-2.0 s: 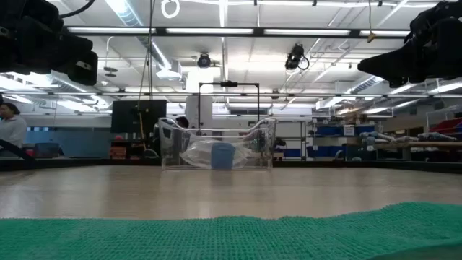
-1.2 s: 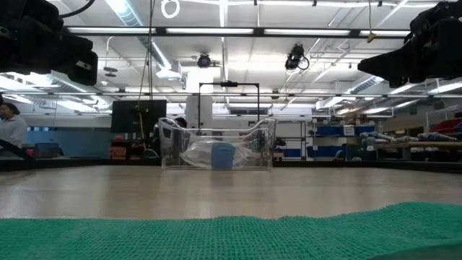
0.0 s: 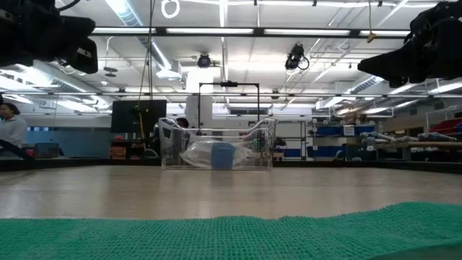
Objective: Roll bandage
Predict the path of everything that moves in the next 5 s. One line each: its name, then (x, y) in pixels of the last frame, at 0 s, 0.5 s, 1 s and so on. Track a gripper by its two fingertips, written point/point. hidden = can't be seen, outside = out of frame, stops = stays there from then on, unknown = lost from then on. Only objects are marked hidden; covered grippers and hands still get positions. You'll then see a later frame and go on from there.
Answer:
robot's left gripper: (93, 24)/(90, 22) (97, 27)/(94, 25) (104, 23)/(102, 21) (126, 38)/(125, 37) (170, 2)/outside outside outside outside outside outside outside
robot's right gripper: (360, 65)/(358, 67) (360, 65)/(358, 67) (360, 65)/(358, 67) (363, 41)/(360, 45) (321, 10)/(317, 15) outside (244, 7)/(241, 14) (237, 31)/(235, 35) (237, 39)/(235, 42) (237, 40)/(235, 43) (239, 44)/(237, 47)

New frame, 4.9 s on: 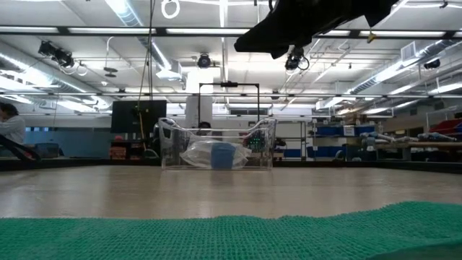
robot's right gripper: (239, 44)/(237, 47) (239, 44)/(237, 46) (239, 44)/(237, 46) (239, 44)/(237, 46) (239, 44)/(237, 46) (237, 44)/(236, 46) (240, 51)/(239, 53) (242, 55)/(241, 56) (242, 53)/(240, 55) stops

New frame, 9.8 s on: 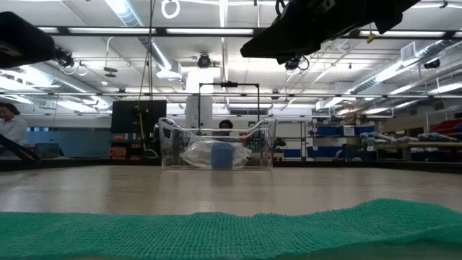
robot's left gripper: outside outside outside outside outside outside (15, 74)/(4, 71) outside outside outside (46, 171)/(35, 172)
robot's right gripper: (245, 49)/(243, 51) (246, 51)/(244, 53) (245, 53)/(244, 54) (250, 58)/(249, 60) (263, 38)/(260, 41) (262, 39)/(260, 42) (264, 41)/(261, 44) stops

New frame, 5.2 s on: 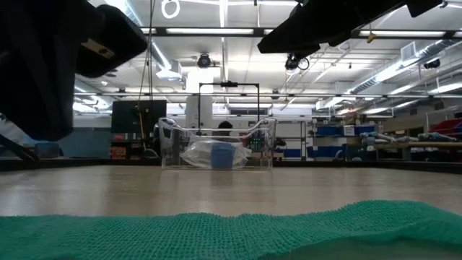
green bandage roll: (219, 234) (209, 230) (199, 225) (189, 221) (167, 207) (167, 207) (165, 208) (159, 204) (153, 201) (156, 198) (199, 195)
robot's left gripper: (58, 134)/(48, 134) outside outside (53, 167)/(43, 167) (213, 120)/(211, 118) (145, 107)/(139, 105) (115, 131)/(108, 129) outside outside outside outside
robot's right gripper: (264, 45)/(262, 47) (265, 49)/(262, 51) (266, 51)/(263, 54) (283, 45)/(280, 48) (301, 32)/(298, 35) (300, 33)/(297, 36) (339, 58)/(333, 62) (446, 116)/(424, 123) (437, 211)/(406, 208) (450, 257)/(421, 249) outside/(413, 254)

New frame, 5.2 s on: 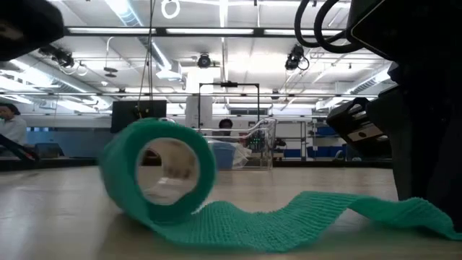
green bandage roll: (225, 194) (244, 191) (225, 189) (206, 188) (239, 181) (284, 173) (290, 170) (312, 173) stops
robot's left gripper: outside (157, 115)/(153, 115) (224, 133)/(222, 131) (61, 145)/(45, 141) (24, 154)/(8, 153) (236, 92)/(235, 91) (280, 97)/(280, 96) (200, 120)/(198, 119) (167, 161)/(165, 162) (169, 162)/(168, 162) (193, 139)/(193, 137)
robot's right gripper: (438, 259)/(412, 251) (434, 246)/(410, 240) (415, 240)/(395, 235) (418, 247)/(399, 241) (422, 251)/(402, 244) (438, 215)/(418, 212) (458, 217)/(436, 213) outside (453, 164)/(437, 163) (452, 145)/(436, 145) (366, 123)/(360, 123)

